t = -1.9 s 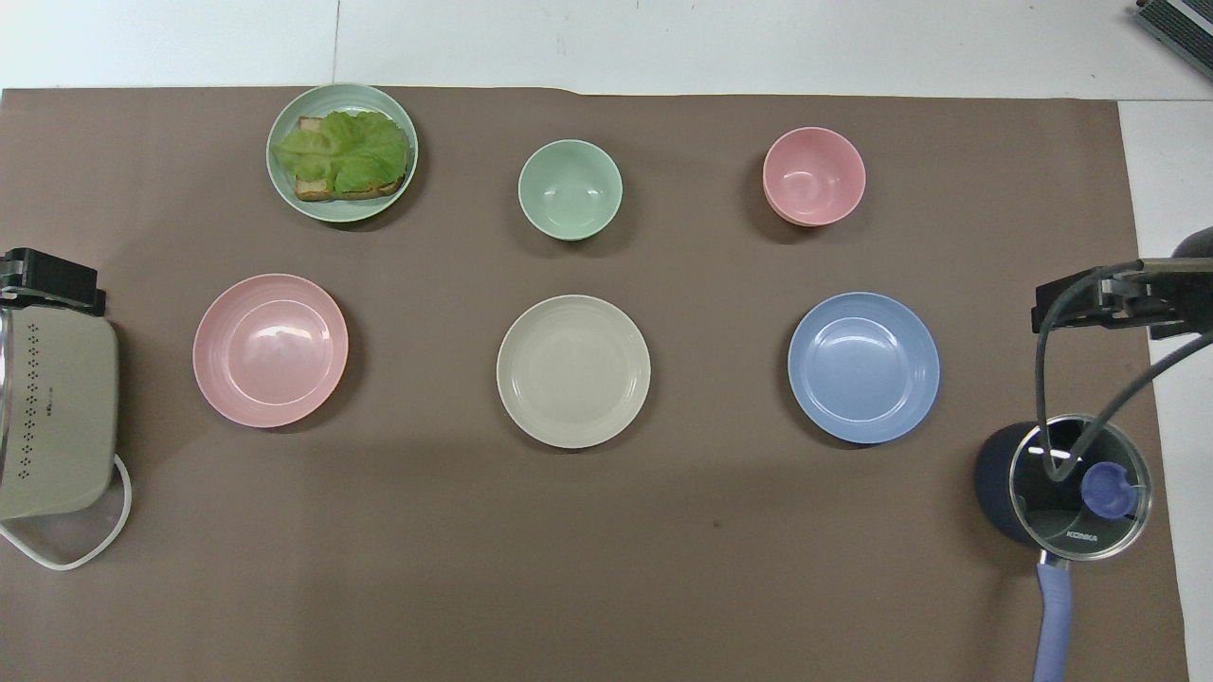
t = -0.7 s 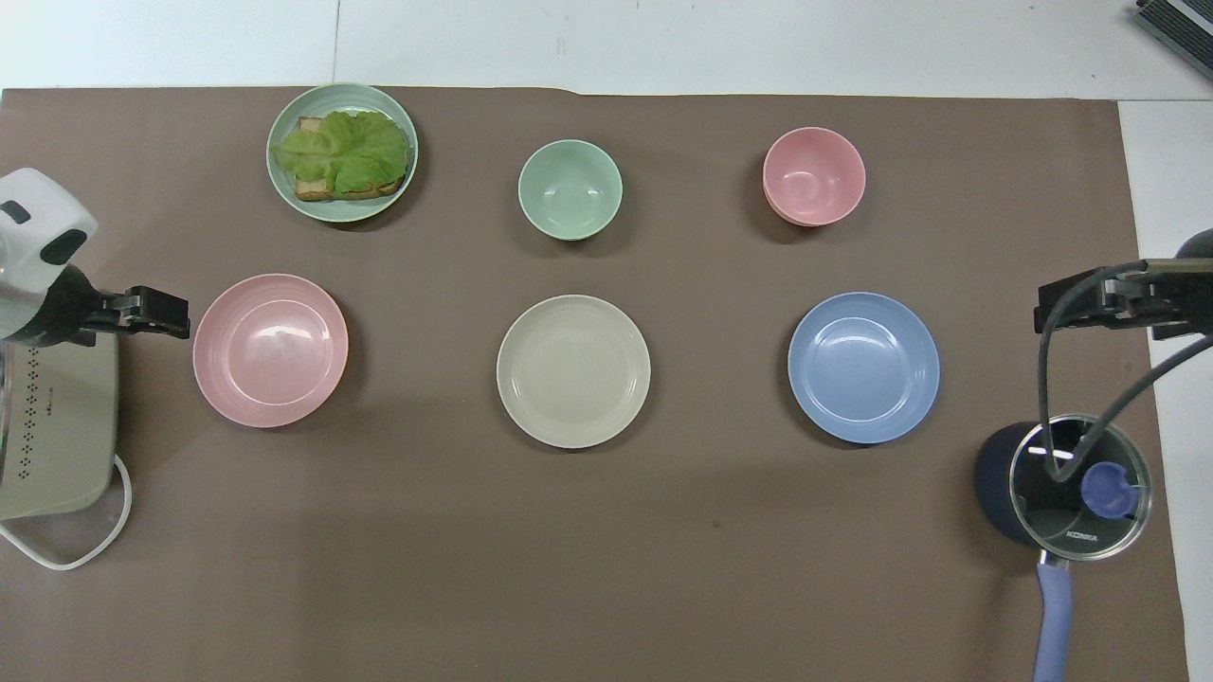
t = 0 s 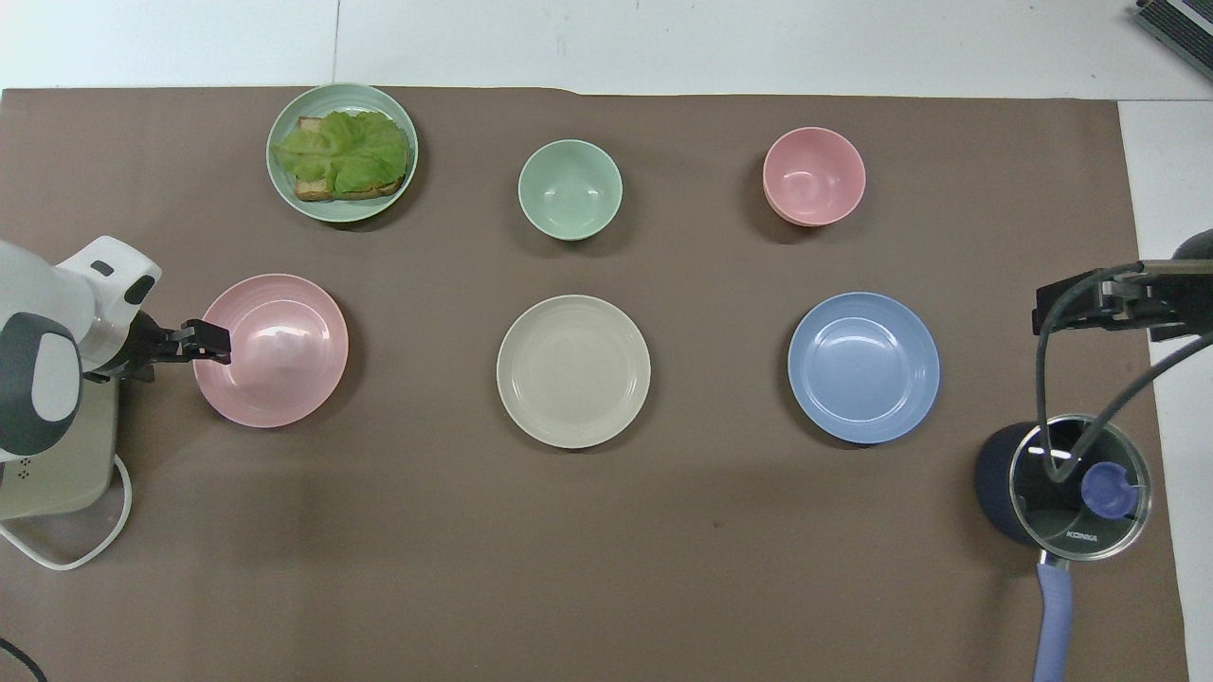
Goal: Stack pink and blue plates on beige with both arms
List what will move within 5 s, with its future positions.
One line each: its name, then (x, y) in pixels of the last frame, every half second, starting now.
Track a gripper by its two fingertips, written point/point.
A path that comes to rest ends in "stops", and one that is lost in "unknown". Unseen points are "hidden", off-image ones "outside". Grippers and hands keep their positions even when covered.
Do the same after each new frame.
pink plate: (271, 350) (271, 351) (282, 361) (309, 341) (450, 339) (550, 353) (571, 355) (572, 369) stops
robot's left gripper: (221, 355)/(149, 373) (235, 376)/(185, 394) (206, 389)/(201, 391) (210, 370)/(206, 372) (365, 371)/(362, 373) (482, 383)/(479, 385) (499, 382)/(496, 383) (514, 371)/(477, 391) (485, 345)/(423, 374) (317, 296)/(241, 322) (160, 280)/(63, 290)
robot's right gripper: (1154, 328)/(1042, 322) (1154, 328)/(1042, 322) (1154, 328)/(1042, 323) (1154, 330)/(1042, 324) (1158, 331)/(1046, 324) (1159, 332)/(1047, 325) (1161, 333)/(1049, 327) (1161, 334)/(1048, 327) (1161, 334)/(1048, 327) (1160, 328)/(1050, 322) (1089, 335)/(996, 334)

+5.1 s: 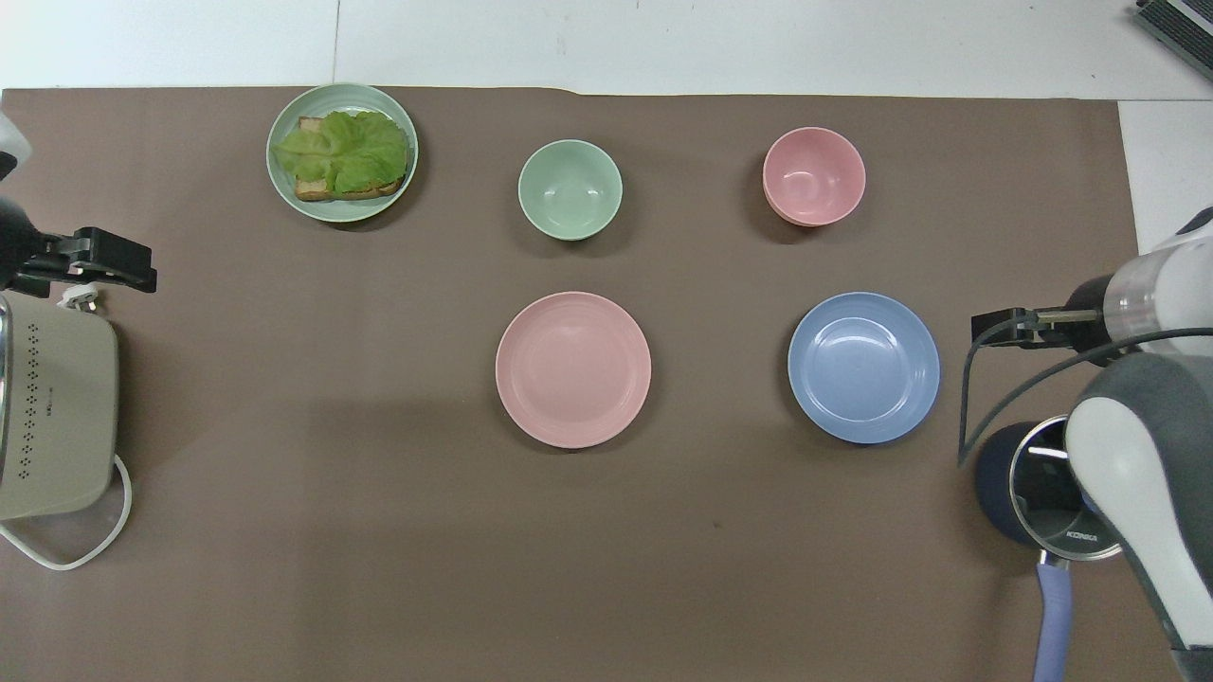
blue plate: (864, 368) (864, 368) (864, 368) (862, 368) (842, 366) (833, 357) (768, 344) (664, 339) (600, 351) (575, 362) (572, 369)
robot's left gripper: (147, 280)/(47, 286) (88, 287)/outside (88, 292)/outside (71, 291)/outside stops
robot's right gripper: (1074, 337)/(984, 337) (999, 358)/(926, 354) (961, 356)/(899, 353) (940, 363)/(896, 363) (915, 362)/(908, 362) (914, 358)/(912, 358) (847, 344)/(845, 344) (746, 342)/(744, 341) (673, 362)/(670, 362) (654, 368)/(651, 368) (655, 379)/(652, 378)

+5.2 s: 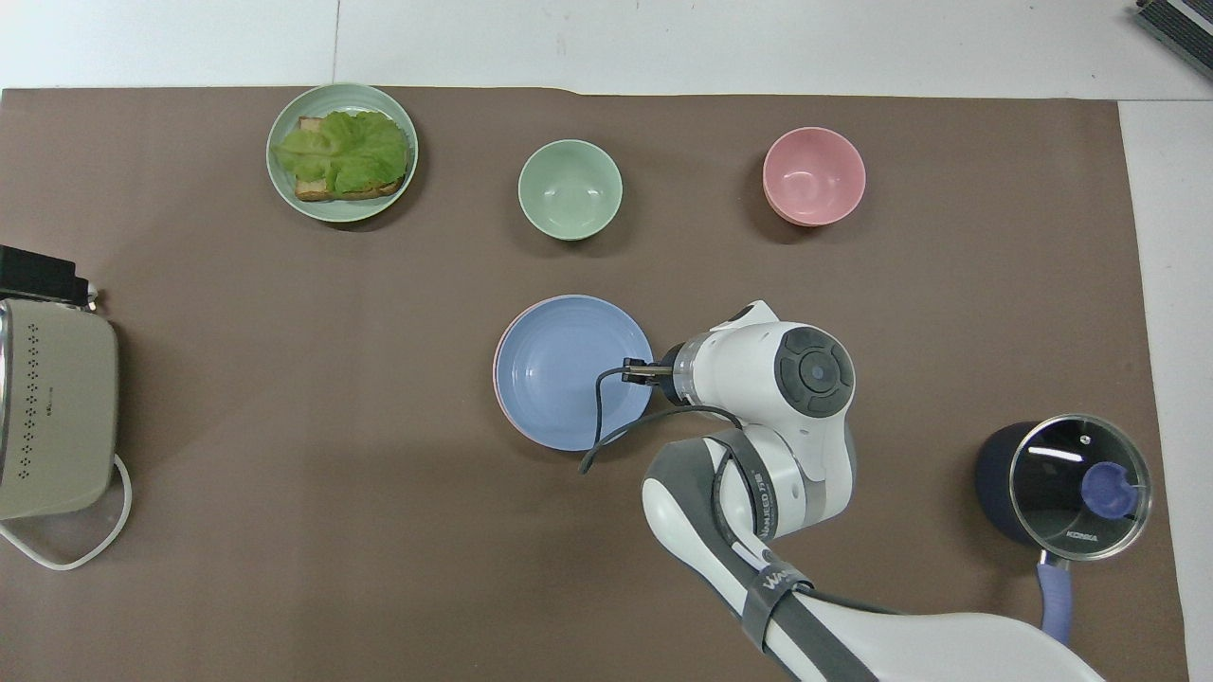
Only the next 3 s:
robot's right gripper: (657, 379)/(649, 378) (695, 361)/(641, 351) (893, 330)/(819, 314) (1086, 347)/(997, 326) (1194, 335)/(1084, 314) (1191, 311)/(1078, 294) (1169, 312)/(1057, 298)

